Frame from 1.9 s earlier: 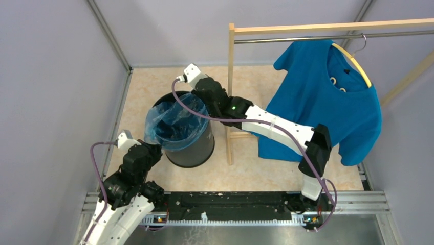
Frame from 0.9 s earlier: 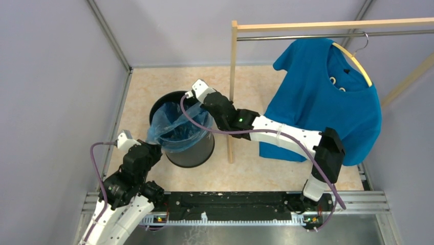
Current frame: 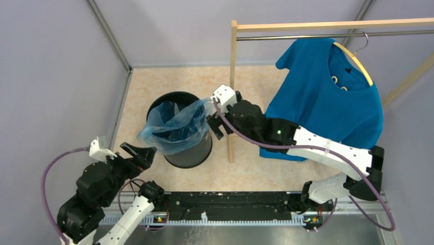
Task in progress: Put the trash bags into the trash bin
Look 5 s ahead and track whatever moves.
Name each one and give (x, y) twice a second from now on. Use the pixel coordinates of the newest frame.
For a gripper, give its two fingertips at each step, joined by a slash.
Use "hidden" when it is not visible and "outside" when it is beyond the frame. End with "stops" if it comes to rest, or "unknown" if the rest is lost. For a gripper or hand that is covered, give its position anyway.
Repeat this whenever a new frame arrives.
robot's left gripper: (140, 157)/(154, 148) (143, 114)/(165, 118) (177, 108)/(194, 118) (177, 113)/(193, 121) (178, 111)/(183, 113) (178, 112)/(194, 120) (178, 116)/(191, 123) (184, 117)/(197, 127) (182, 117)/(188, 120) (180, 90)/(180, 90) (177, 79)/(177, 79)
robot's right gripper: (210, 123)/(227, 108) (205, 136)/(217, 130) (199, 131)/(205, 129) (201, 129)/(202, 129) (204, 131)/(204, 131) (205, 133)/(205, 133) (205, 133)/(205, 133) (204, 135)/(204, 135) (205, 137)/(205, 137) stops

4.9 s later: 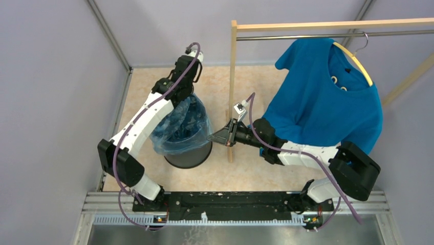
blue plastic trash bag: (180, 125) (182, 123) (181, 122) (182, 120) (181, 119) (181, 119) (181, 118) (180, 119) (176, 116) stops
robot's left gripper: (177, 80)/(177, 80) (168, 81)/(176, 84) (149, 80)/(172, 82) (171, 105)/(192, 110) (180, 115)/(196, 120) (171, 115)/(187, 119) (158, 112)/(166, 113) (145, 115)/(147, 115) (135, 112)/(135, 112) (138, 124)/(138, 124) (149, 124)/(149, 124)

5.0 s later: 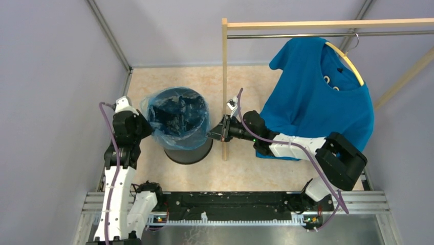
blue plastic trash bag: (176, 118) (190, 110) stops
black round trash bin: (180, 126) (191, 117) stops
robot's left gripper: (150, 123)/(150, 123) (167, 127)/(167, 127) (158, 136)/(161, 134) (139, 126)/(154, 117) (156, 130)/(162, 126) (166, 133)/(169, 131) (140, 136)/(156, 125) (153, 86)/(168, 85) (191, 95)/(201, 97) (190, 103)/(201, 104) (180, 91)/(197, 92)
robot's right gripper: (205, 135)/(205, 135) (210, 132)/(210, 132) (222, 131)/(225, 130) (223, 128)/(231, 123) (219, 129)/(227, 124) (214, 134)/(221, 131) (212, 136)/(219, 134) stops

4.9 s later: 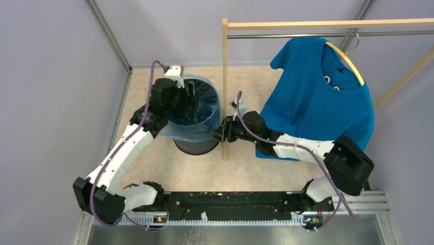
blue plastic trash bag: (191, 110) (190, 110) (189, 109) (189, 109) (190, 108) (190, 110) (191, 114) (192, 121) (190, 126) (186, 130) (186, 131)
black round trash bin: (192, 117) (192, 117) (192, 117) (192, 117) (192, 117) (192, 118) (193, 120) (193, 127) (189, 134) (186, 136) (186, 137)
robot's left gripper: (182, 96)/(198, 96) (178, 71)/(198, 74) (175, 75)/(192, 78) (170, 75)/(185, 75) (176, 76)/(182, 76) (178, 77)/(183, 77) (172, 87)/(181, 86) (172, 101)/(177, 100) (158, 103)/(173, 100) (144, 98)/(164, 93) (138, 100)/(158, 95)
robot's right gripper: (210, 134)/(216, 133) (211, 134)/(216, 132) (211, 133)/(217, 132) (211, 134)/(217, 132) (210, 134)/(216, 132) (210, 136)/(216, 134) (213, 134)/(219, 132) (219, 127)/(227, 124) (218, 131)/(226, 129) stops

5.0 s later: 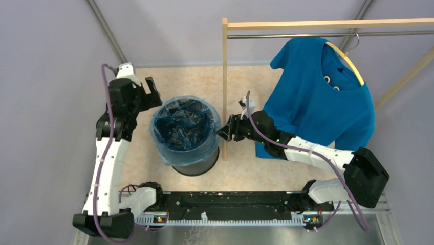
blue plastic trash bag: (186, 131) (185, 131) (184, 131) (183, 131) (182, 130) (185, 130) (185, 130) (172, 122) (143, 92) (139, 89) (139, 89)
black round trash bin: (186, 137) (185, 137) (184, 137) (184, 137) (183, 135) (185, 135) (185, 135) (173, 127) (144, 100) (142, 96) (142, 96)
robot's left gripper: (137, 100)/(158, 94) (176, 113)/(185, 116) (190, 139)/(195, 140) (190, 146)/(195, 146) (188, 143)/(196, 143) (183, 133)/(199, 134) (170, 115)/(188, 124) (146, 113)/(166, 127) (134, 116)/(155, 130) (137, 118)/(158, 130) (134, 109)/(157, 118)
robot's right gripper: (217, 132)/(225, 129) (216, 133)/(224, 130) (215, 134)/(222, 132) (215, 134)/(222, 132) (214, 135)/(222, 132) (217, 134)/(226, 130) (213, 153)/(227, 140) (196, 155)/(212, 145) (165, 124)/(183, 119) (178, 128)/(194, 119) (222, 112)/(243, 99)

